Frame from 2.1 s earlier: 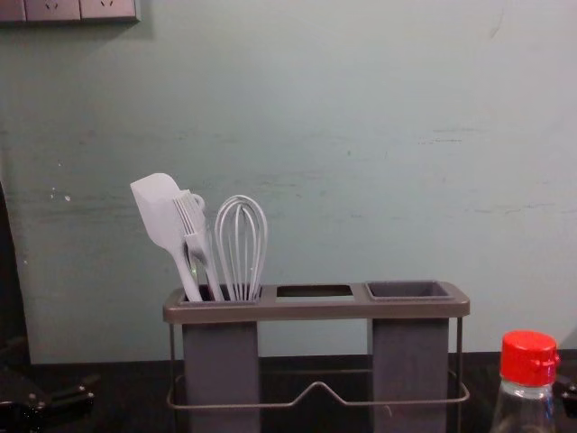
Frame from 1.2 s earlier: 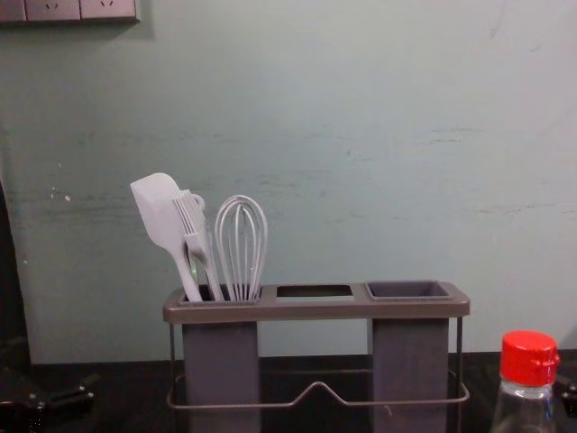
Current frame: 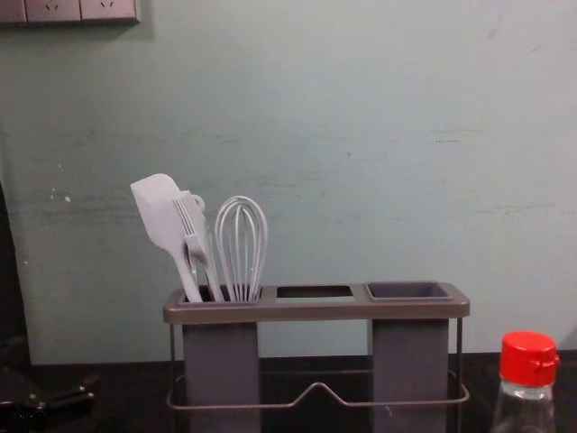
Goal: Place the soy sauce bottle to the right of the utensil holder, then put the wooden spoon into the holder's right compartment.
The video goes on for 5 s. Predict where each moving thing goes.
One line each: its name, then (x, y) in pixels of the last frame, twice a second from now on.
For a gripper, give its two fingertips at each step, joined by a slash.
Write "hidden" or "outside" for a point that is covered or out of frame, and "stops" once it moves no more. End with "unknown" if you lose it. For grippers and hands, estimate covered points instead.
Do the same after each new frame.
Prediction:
soy sauce bottle with red cap: (524, 429) (524, 429) (524, 429) (524, 429) (524, 429) (524, 429) (524, 429) hidden hidden (548, 375) (517, 358)
right gripper: outside outside (538, 324)/(573, 292) (508, 347)/(553, 309) (477, 370)/(533, 326) (474, 373)/(522, 335) (482, 367)/(512, 342) outside outside (527, 292)/(557, 281) (496, 273)/(529, 266)

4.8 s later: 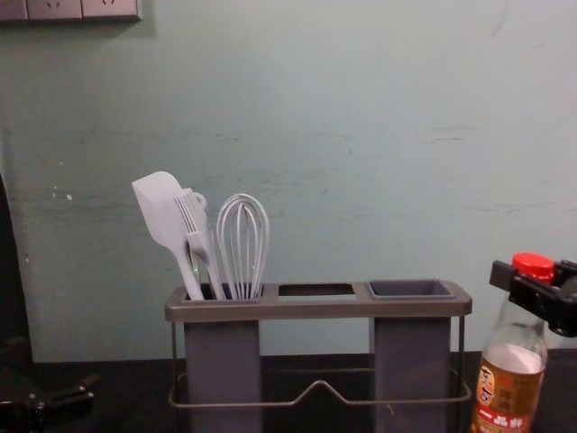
soy sauce bottle with red cap: (515, 359) (520, 357) (510, 376) (496, 374) stops
right gripper: (493, 273)/(527, 266) (499, 272)/(533, 265) (486, 294)/(520, 287) (509, 235)/(567, 218) (404, 406)/(468, 350) (383, 431)/(442, 382) (388, 431)/(445, 413) outside outside outside outside

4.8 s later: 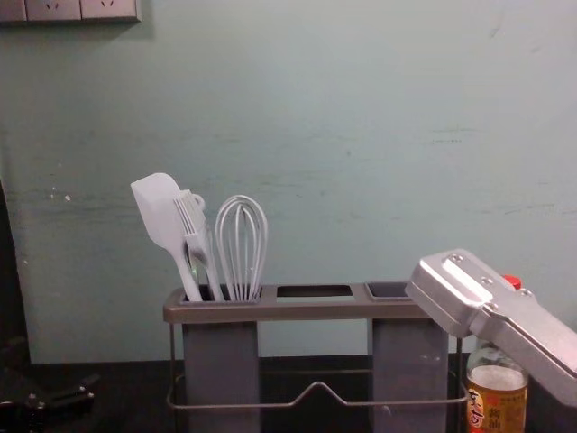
wooden spoon: hidden hidden hidden hidden (561, 253) (560, 253) (569, 148) (567, 104) (530, 70) (473, 93) (412, 130)
right gripper: outside outside outside outside (472, 199)/(545, 147) (471, 199)/(544, 148) (484, 88)/(557, 40) (491, 12)/(561, 3) (463, 0)/(534, 0) (415, 28)/(488, 26) (365, 63)/(438, 59)

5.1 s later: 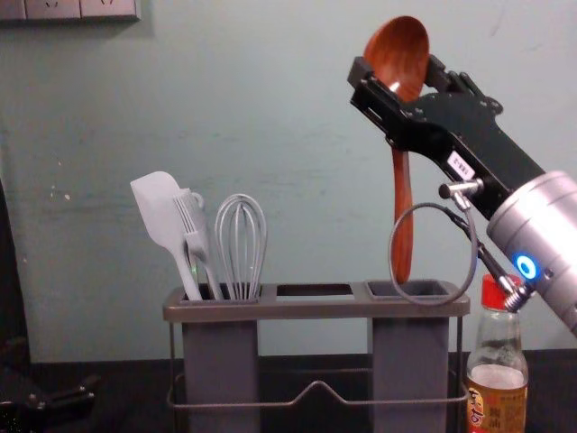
wooden spoon: (400, 137) (411, 190) (413, 232) (401, 259) (389, 286) (381, 302) stops
right gripper: (355, 69)/(428, 66) (367, 122)/(440, 115) (374, 153)/(447, 145) outside outside outside outside outside outside outside outside

